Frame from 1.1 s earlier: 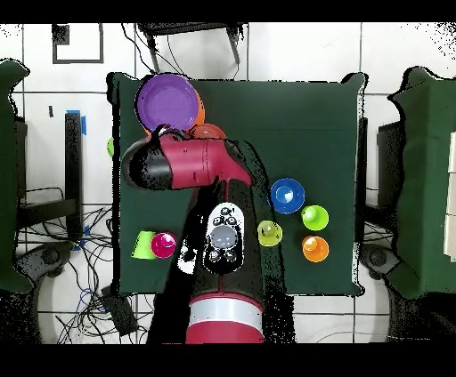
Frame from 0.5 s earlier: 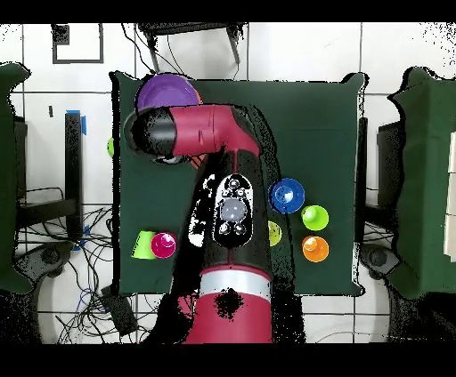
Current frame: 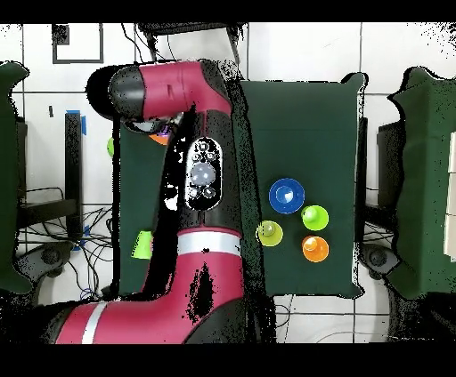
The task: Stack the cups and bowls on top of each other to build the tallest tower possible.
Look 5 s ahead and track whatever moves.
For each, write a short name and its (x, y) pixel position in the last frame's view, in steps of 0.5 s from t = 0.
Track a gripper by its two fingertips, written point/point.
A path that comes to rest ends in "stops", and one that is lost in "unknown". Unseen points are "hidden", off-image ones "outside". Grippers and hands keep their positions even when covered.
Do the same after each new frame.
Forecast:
red bowl: hidden hidden (162, 90) (169, 89) (167, 92) (161, 96) (159, 99) (161, 97) (164, 97) (167, 103) (167, 103)
robot gripper: (157, 122)/(164, 120) (138, 104)/(145, 102) (136, 96)/(144, 94) (144, 94)/(151, 93) (142, 97)/(149, 96) (137, 102)/(144, 101) (135, 105)/(142, 103) (138, 104)/(145, 102) (137, 103)/(147, 100) (132, 103)/(148, 98) (126, 100)/(142, 95)

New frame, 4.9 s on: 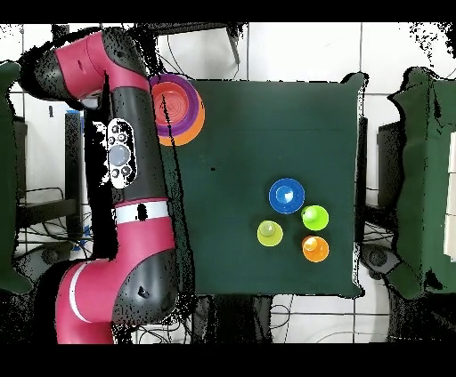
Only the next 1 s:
robot gripper: (126, 100)/(142, 95) (126, 98)/(142, 95) (135, 98)/(152, 95)

